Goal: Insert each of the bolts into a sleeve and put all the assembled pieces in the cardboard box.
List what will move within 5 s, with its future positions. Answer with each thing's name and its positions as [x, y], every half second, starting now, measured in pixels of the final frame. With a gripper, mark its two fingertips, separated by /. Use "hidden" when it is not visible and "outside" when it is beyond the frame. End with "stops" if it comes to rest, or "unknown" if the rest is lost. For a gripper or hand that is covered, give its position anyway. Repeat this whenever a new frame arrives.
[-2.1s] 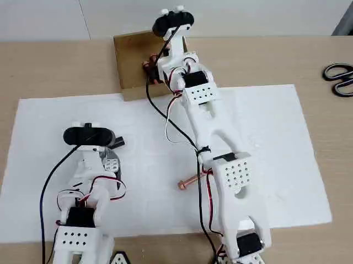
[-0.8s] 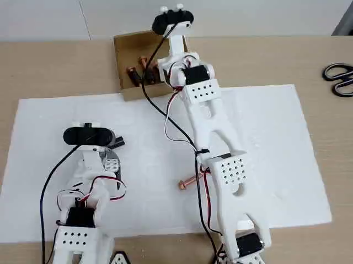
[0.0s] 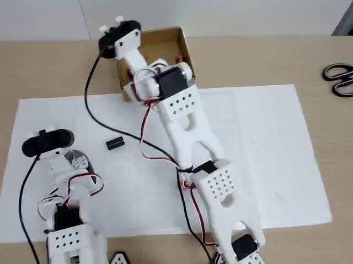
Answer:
left gripper: [65, 136]/[70, 135] [65, 136]/[70, 135] [56, 139]/[61, 137] stops
right gripper: [143, 91]/[153, 85] [121, 113]/[133, 107] [116, 131]/[131, 127] [109, 143]/[125, 138] [106, 146]/[125, 140] [111, 145]/[122, 141] [114, 141]/[126, 136] [142, 117]/[153, 116] [166, 97]/[177, 99] [175, 90]/[186, 95] [183, 99]/[193, 107]

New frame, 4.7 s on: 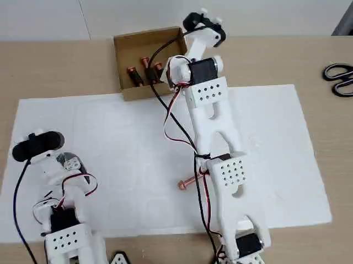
right gripper: [176, 89]/[186, 95] [188, 106]/[198, 114] [197, 120]/[208, 130] [196, 116]/[209, 128] [190, 103]/[205, 111] [189, 99]/[206, 99] [191, 112]/[209, 107] [192, 123]/[210, 116] [193, 128]/[209, 120] [195, 130]/[208, 123] [196, 129]/[205, 124]

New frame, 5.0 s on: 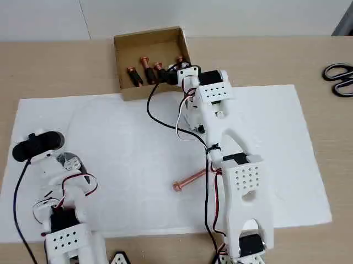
black sleeve: [200, 126] [201, 111] hidden hidden [228, 150] [239, 152] [245, 153] stops
left gripper: [56, 139]/[61, 137] [68, 150]/[72, 149] [78, 148]/[82, 148] [86, 150]/[90, 149] [112, 145]/[116, 146] [123, 147]/[128, 147] [138, 154]/[142, 156] [155, 168]/[159, 170] [172, 174]/[175, 178] [185, 174]/[188, 181] [188, 178]/[191, 186]
right gripper: [196, 129]/[205, 124] [197, 114]/[206, 109] [216, 127]/[226, 123] [226, 137]/[237, 133] [223, 147]/[235, 143] [232, 153]/[245, 149] [239, 155]/[252, 151] stops

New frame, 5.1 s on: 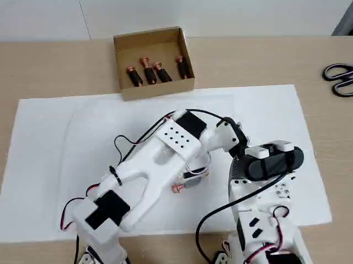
black sleeve: [245, 153] [245, 153] [245, 153] [246, 153] [253, 153] stops
copper bolt: [190, 182] [190, 180] [191, 176] [189, 170] [157, 146] [130, 142] [131, 148] [133, 152] stops
left gripper: [188, 178]/[191, 186] [188, 178]/[191, 186] [189, 174]/[191, 181] [187, 168]/[189, 175] [151, 144]/[151, 151] [121, 140]/[121, 147] [121, 138]/[121, 151] [121, 132]/[127, 144] [120, 131]/[140, 128] [125, 137]/[144, 127] [126, 150]/[141, 139]
right gripper: [239, 155]/[252, 151] [239, 155]/[252, 151] [239, 155]/[252, 151] [239, 155]/[253, 151] [245, 154]/[259, 150] stops

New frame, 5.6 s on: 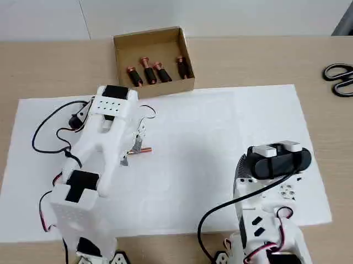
black sleeve: [253, 153] [253, 153] [253, 153] [253, 153] [253, 153] [249, 151] [206, 143] [194, 140] [194, 139] [196, 132] [198, 123]
copper bolt: [133, 152] [133, 152] [134, 156] [133, 149] [131, 128] [129, 110] [137, 110] [135, 110] [131, 109] [139, 100] [151, 83]
left gripper: [126, 166]/[137, 153] [117, 162]/[129, 150] [118, 168]/[127, 155] [119, 154]/[126, 145] [118, 130]/[122, 122] [116, 111]/[121, 104] [127, 104]/[133, 98] [127, 100]/[133, 96] [121, 97]/[130, 94] [126, 86]/[138, 83] [133, 69]/[150, 65]
right gripper: [245, 154]/[259, 150] [245, 154]/[259, 150] [245, 154]/[259, 150] [245, 154]/[259, 150] [245, 154]/[259, 150] [241, 151]/[255, 148] [199, 144]/[212, 138] [187, 141]/[200, 134] [187, 140]/[199, 133] [188, 132]/[201, 125] [189, 122]/[204, 114]

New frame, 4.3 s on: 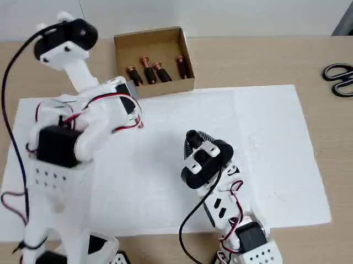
black sleeve: [194, 138] [199, 123] [198, 123] [197, 126] [196, 129] [194, 130] [190, 131] [187, 131] stops
copper bolt: [133, 111] [149, 84] [153, 82] [164, 89] [179, 105] [182, 109] [179, 108] [177, 108] [177, 112] [176, 115] [177, 119]
left gripper: [122, 97]/[131, 94] [131, 70]/[148, 65] [134, 69]/[154, 65] [145, 77]/[166, 75] [163, 92]/[182, 93] [167, 95]/[186, 96] [164, 94]/[183, 95] [162, 94]/[181, 95] [162, 99]/[180, 99] [162, 104]/[179, 104] [163, 109]/[183, 110]
right gripper: [186, 139]/[199, 132] [190, 122]/[204, 114] [189, 122]/[204, 115] [188, 125]/[203, 118] [188, 128]/[201, 121] [186, 129]/[199, 121] [182, 130]/[195, 122] [179, 131]/[191, 122] stops

